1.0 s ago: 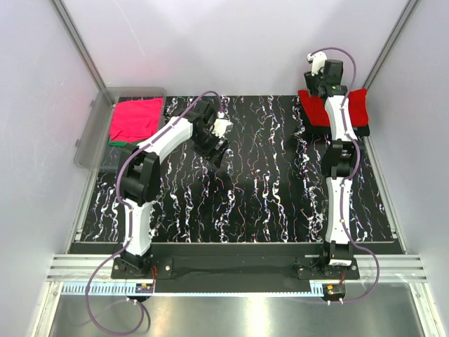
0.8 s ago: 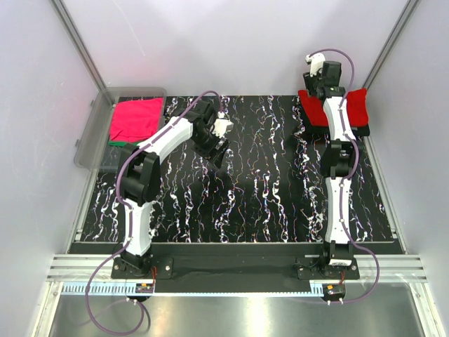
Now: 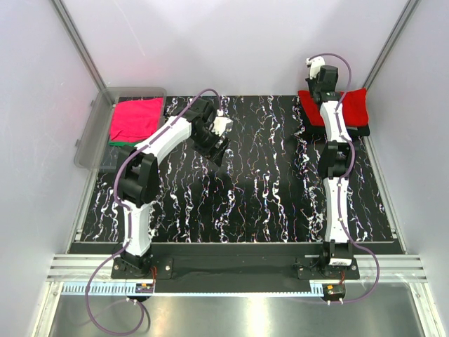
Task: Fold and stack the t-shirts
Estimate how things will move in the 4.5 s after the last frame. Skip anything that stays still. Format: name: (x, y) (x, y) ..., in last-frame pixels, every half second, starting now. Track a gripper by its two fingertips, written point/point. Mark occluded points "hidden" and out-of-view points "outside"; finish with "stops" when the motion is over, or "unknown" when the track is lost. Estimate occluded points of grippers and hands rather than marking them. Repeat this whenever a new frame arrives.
robot's left gripper: (207, 157)/(220, 166) (209, 157)/(221, 166) (209, 157)/(221, 166) (209, 157)/(222, 166) (210, 158)/(223, 167) (212, 159)/(225, 169) (213, 158)/(225, 168) (213, 158)/(226, 168) (216, 153)/(229, 164) (191, 125)/(209, 135)
robot's right gripper: (314, 89)/(314, 89) (314, 87)/(314, 87) (314, 88)/(318, 87) (313, 89)/(318, 87) (314, 94)/(314, 94) (314, 88)/(314, 88) (313, 81)/(313, 81) (306, 85)/(310, 83) (316, 79)/(327, 77) (308, 108)/(324, 107)

